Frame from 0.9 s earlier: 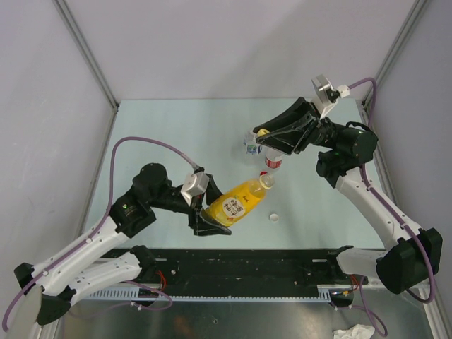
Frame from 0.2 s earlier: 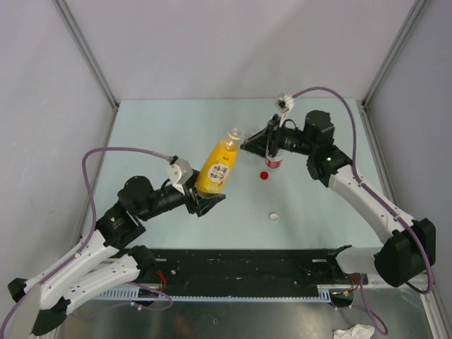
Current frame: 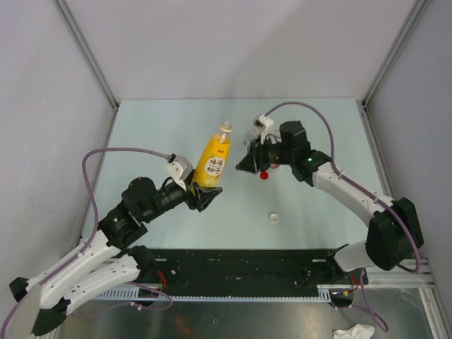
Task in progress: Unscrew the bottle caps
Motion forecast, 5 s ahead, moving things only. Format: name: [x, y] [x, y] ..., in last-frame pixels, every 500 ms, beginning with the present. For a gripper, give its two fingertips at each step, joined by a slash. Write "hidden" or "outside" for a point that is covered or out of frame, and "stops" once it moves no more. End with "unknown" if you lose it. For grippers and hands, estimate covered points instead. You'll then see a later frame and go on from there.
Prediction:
orange juice bottle: [213, 158] [213, 158] [213, 157] [217, 160] [224, 163] [232, 166] [232, 166] [232, 171] [233, 179] [249, 174] [272, 165]
yellow bottle cap: hidden hidden [223, 192] [234, 186] [240, 183] [243, 183] [243, 183] [243, 183] [243, 183] hidden [243, 183]
robot's left gripper: [209, 173]/[222, 187] [208, 172]/[222, 185] [208, 172]/[222, 185] [209, 173]/[223, 186] [222, 181]/[233, 195] [226, 181]/[236, 197] [226, 182]/[236, 197] [224, 179]/[238, 199] [221, 176]/[236, 197] stops
robot's right gripper: [237, 167]/[241, 164] [233, 196]/[244, 188] [230, 191]/[246, 179] [241, 162]/[253, 151] [253, 140]/[253, 127] [245, 140]/[244, 133] [239, 138]/[239, 135] [238, 142]/[238, 139] [235, 151]/[237, 147] [245, 150]/[251, 146] [272, 145]/[279, 141]

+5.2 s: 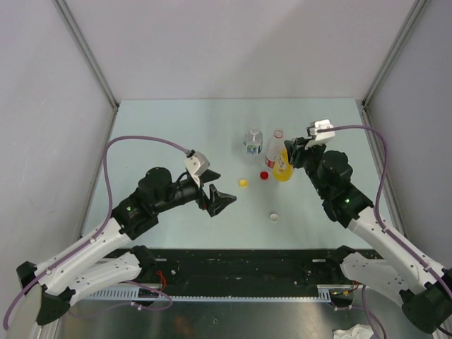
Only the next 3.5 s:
orange juice bottle: [284, 162] [295, 169] [296, 176] stops
robot's left gripper: [221, 176]/[236, 197] [222, 177]/[237, 197] [223, 177]/[238, 197] [222, 176]/[237, 196] [222, 176]/[237, 196] [221, 177]/[238, 194] [197, 174]/[220, 182] unknown
robot's right gripper: [287, 141]/[295, 139] [303, 146]/[311, 146] [301, 153]/[309, 153] [291, 154]/[310, 154] [285, 151]/[311, 149] [291, 144]/[316, 144] [322, 137]/[345, 145] unknown

